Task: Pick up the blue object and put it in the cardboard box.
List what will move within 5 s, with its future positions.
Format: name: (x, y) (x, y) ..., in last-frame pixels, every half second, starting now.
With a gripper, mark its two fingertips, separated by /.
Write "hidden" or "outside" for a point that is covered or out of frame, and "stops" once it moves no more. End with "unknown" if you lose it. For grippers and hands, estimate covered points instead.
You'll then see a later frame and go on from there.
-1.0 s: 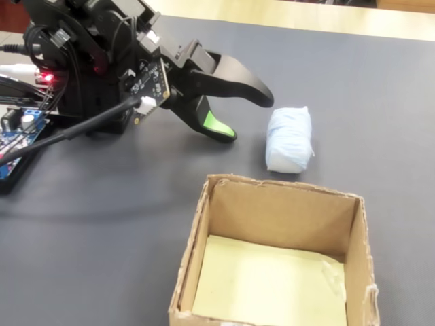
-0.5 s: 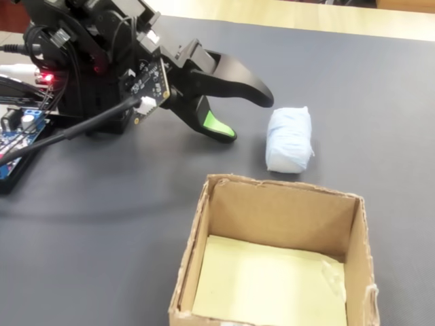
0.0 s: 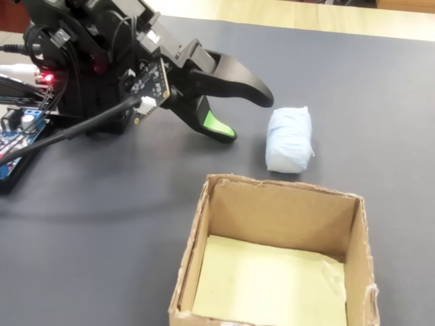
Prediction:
light blue yarn-wrapped block: (289, 139) (289, 139) (289, 139) (275, 139) (288, 139) (322, 94) (310, 173) (327, 235) (250, 262) (256, 270) (256, 270)
black robot gripper: (235, 138)/(271, 103) (247, 112)/(294, 84) (258, 118)/(315, 107) (253, 139)/(302, 136) (271, 146)/(316, 138) (302, 102)/(355, 73) (302, 187)/(345, 174) (310, 195)/(343, 174) (302, 168)/(334, 139) (311, 94)/(343, 41) (282, 110)/(316, 65)

